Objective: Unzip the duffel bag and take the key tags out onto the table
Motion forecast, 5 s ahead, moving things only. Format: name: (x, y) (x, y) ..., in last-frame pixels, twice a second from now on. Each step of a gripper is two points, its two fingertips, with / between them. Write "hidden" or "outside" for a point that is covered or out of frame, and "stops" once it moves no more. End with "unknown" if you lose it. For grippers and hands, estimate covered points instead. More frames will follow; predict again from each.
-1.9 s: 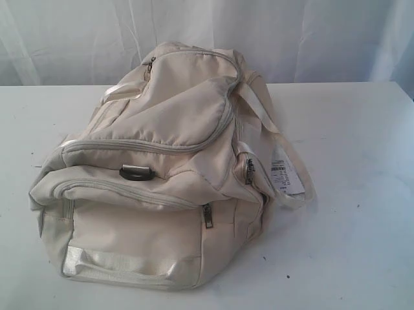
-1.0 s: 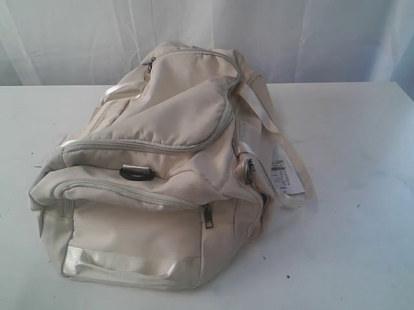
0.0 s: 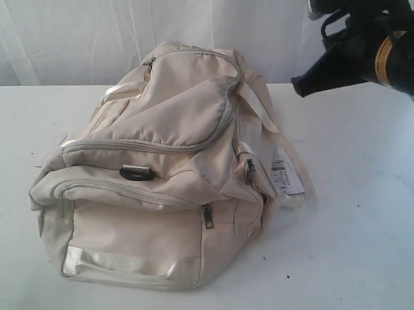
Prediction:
cream duffel bag: (165, 171) (165, 171) (165, 171) (191, 171) (216, 172) (232, 172) stops
robot's left gripper: outside outside outside outside outside outside outside outside outside (28, 113)/(31, 113) (95, 118)/(113, 117)
robot's right gripper: (330, 47)/(330, 47) (182, 138)/(182, 138) (88, 240)/(100, 184) (147, 200)/(149, 194) (287, 218)/(287, 214) (343, 208)/(354, 183) (330, 184)/(373, 149) (329, 154)/(379, 121) (326, 155)/(376, 123) (323, 154)/(373, 122) (321, 152)/(372, 121)

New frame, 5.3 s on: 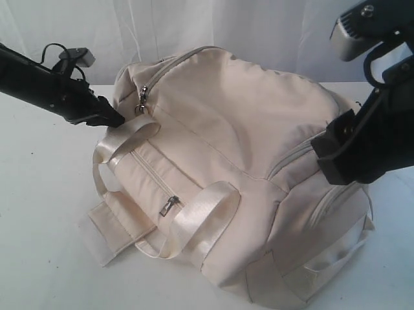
cream duffel bag: (232, 173) (224, 174) (195, 191) (193, 193) stops
robot's left gripper: (110, 122)/(126, 123) (106, 138)/(108, 138) (55, 181)/(59, 181) (36, 190)/(52, 190) (20, 147)/(50, 146) (61, 165)/(78, 164) (59, 202)/(92, 204) (92, 164)/(93, 164) (79, 172)/(81, 173) (29, 114)/(59, 126) outside
robot's right gripper: (318, 149)/(369, 118) (318, 148)/(368, 118) (318, 148)/(368, 118) (318, 148)/(368, 118) (313, 152)/(362, 122) (312, 152)/(361, 122) (311, 152)/(361, 122) (311, 153)/(360, 123) (311, 153)/(360, 123) (311, 152)/(360, 122) (240, 134)/(285, 103)

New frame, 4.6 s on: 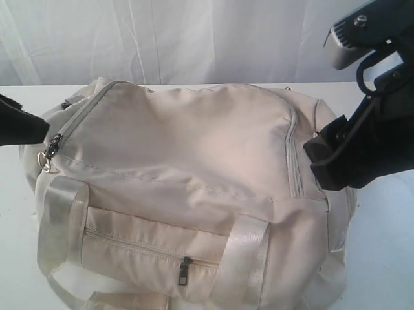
robot's left gripper: (12, 116)/(46, 129) outside (4, 176)/(7, 176) (28, 170)/(32, 169) (42, 184)/(43, 183) (19, 156)/(32, 158) (40, 161)/(67, 174) (40, 158)/(64, 170) (52, 153)/(59, 157) (58, 125)/(67, 128) (63, 112)/(66, 113)
robot's right gripper: (310, 152)/(360, 122) (218, 135)/(262, 102) (178, 162)/(218, 131) (182, 179)/(220, 146) (191, 197)/(227, 161) (202, 205)/(236, 167) (200, 206)/(234, 168) (200, 206)/(234, 168) (199, 206)/(234, 168) (190, 196)/(226, 160) (83, 216)/(121, 163)

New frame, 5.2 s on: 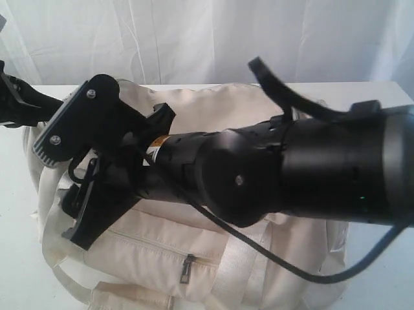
cream duffel bag: (193, 195) (193, 195) (191, 197) (186, 205) (182, 210) (182, 210) (182, 210) (182, 208) stops
robot's left gripper: (62, 111)/(66, 112) (66, 108)/(69, 109) (68, 115)/(72, 115) (70, 117)/(73, 117) (87, 101)/(90, 101) (105, 104)/(107, 104) (144, 110)/(147, 111) (133, 109)/(136, 110) (89, 101)/(93, 103) (80, 102)/(84, 104) (85, 92)/(89, 94)
robot's right gripper: (65, 200)/(106, 147) (63, 202)/(96, 160) (77, 193)/(78, 191) (45, 241)/(46, 239) (49, 274)/(50, 273) (50, 277)/(51, 276) (50, 279)/(51, 278) outside/(64, 276) (154, 165)/(188, 128) (27, 182)/(88, 141) (13, 192)/(74, 154)

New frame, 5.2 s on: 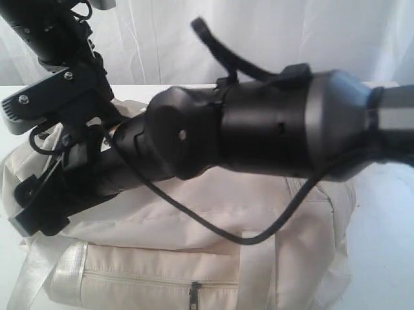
robot's left gripper: (99, 95)/(113, 101) (83, 78)/(107, 88) (34, 127)/(66, 136) (52, 125)/(87, 131) (68, 139)/(97, 143) (80, 141)/(84, 141) stops
robot's right gripper: (25, 208)/(86, 165) (109, 163)/(157, 121) (168, 75)/(206, 54) (138, 96)/(164, 74) (122, 94)/(144, 68) (101, 106)/(128, 76) (99, 118)/(120, 94) (126, 103)/(134, 94) (129, 107)/(137, 89) (123, 110)/(132, 91) (121, 119)/(130, 100)

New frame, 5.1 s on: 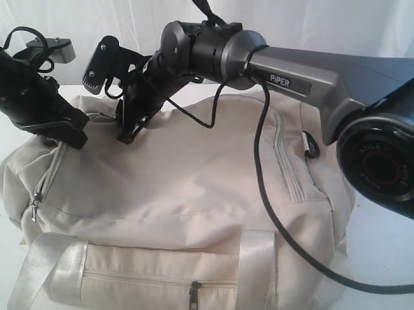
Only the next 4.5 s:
robot's left gripper: (80, 142)/(84, 142) (80, 143)/(84, 143) (80, 142)/(84, 142) (82, 140)/(85, 141) (80, 141)/(91, 142) (72, 117)/(95, 119) (92, 108)/(115, 109) (106, 119)/(110, 119) (88, 118)/(92, 118) (87, 120)/(91, 120)
robot's right gripper: (121, 122)/(129, 104) (125, 118)/(125, 117) (140, 103)/(140, 103) (157, 97)/(157, 96) (142, 104)/(142, 104) (136, 109)/(137, 109) (145, 112)/(146, 111) (148, 110)/(148, 109) (188, 102)/(188, 101) (255, 75)/(256, 74)

